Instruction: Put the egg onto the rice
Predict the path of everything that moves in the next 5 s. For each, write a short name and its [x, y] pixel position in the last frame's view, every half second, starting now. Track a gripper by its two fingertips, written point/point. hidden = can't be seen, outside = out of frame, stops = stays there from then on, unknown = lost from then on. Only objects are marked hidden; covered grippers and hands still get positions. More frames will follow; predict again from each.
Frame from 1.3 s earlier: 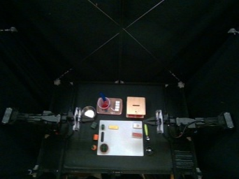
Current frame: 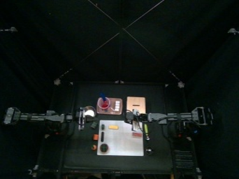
yellow egg slice: [114, 127] [114, 127] [114, 127] [114, 127] [114, 127] [114, 127] [119, 126] [129, 126] [134, 125] [140, 125] [141, 125]
left gripper: [97, 120]/[97, 118] [95, 119]/[95, 118] [94, 118]/[94, 117] [93, 117]/[93, 116] [93, 116]/[93, 115] [92, 115]/[92, 114] stops
right gripper: [125, 119]/[125, 122] [120, 120]/[120, 125] [115, 121]/[114, 128] [113, 123]/[112, 129] [113, 124]/[113, 129] [113, 125]/[113, 129] [119, 125]/[118, 128] [128, 124]/[128, 127] [134, 123]/[134, 127] [140, 123]/[140, 127] [140, 124]/[140, 127]

